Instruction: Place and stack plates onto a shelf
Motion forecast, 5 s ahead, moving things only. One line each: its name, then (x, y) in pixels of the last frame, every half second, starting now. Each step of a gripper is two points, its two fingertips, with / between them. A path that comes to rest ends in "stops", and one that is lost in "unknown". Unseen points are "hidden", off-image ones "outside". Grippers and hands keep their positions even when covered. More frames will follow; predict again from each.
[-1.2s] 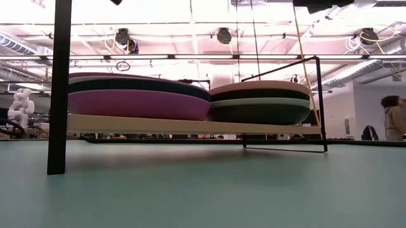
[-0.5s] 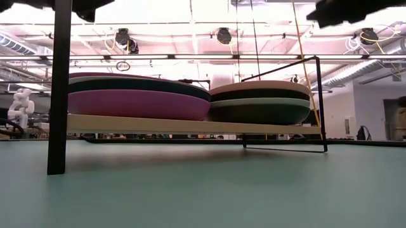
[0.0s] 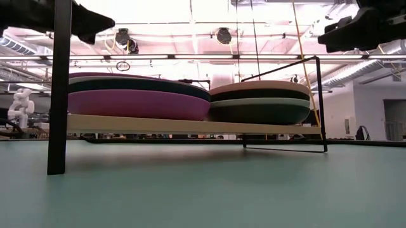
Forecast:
robot's left gripper: (114, 21)/(112, 20) (115, 39)/(113, 38) (115, 42)/(113, 41) (111, 57)/(109, 57) (105, 55)/(103, 54) (103, 57)/(102, 56) (104, 53)/(102, 52) (104, 53)/(102, 52) (104, 53)/(102, 52) (105, 57)/(103, 56) (100, 46)/(98, 45)
robot's right gripper: (314, 41)/(314, 41) (321, 48)/(321, 48) (326, 58)/(326, 58) (326, 68)/(326, 68) (322, 68)/(322, 68) (323, 61)/(323, 61) (319, 62)/(319, 62) (315, 66)/(315, 66) stops

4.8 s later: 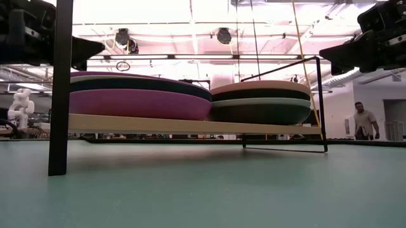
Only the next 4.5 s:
robot's left gripper: (104, 47)/(102, 46) (96, 55)/(94, 54) (88, 49)/(85, 47) stops

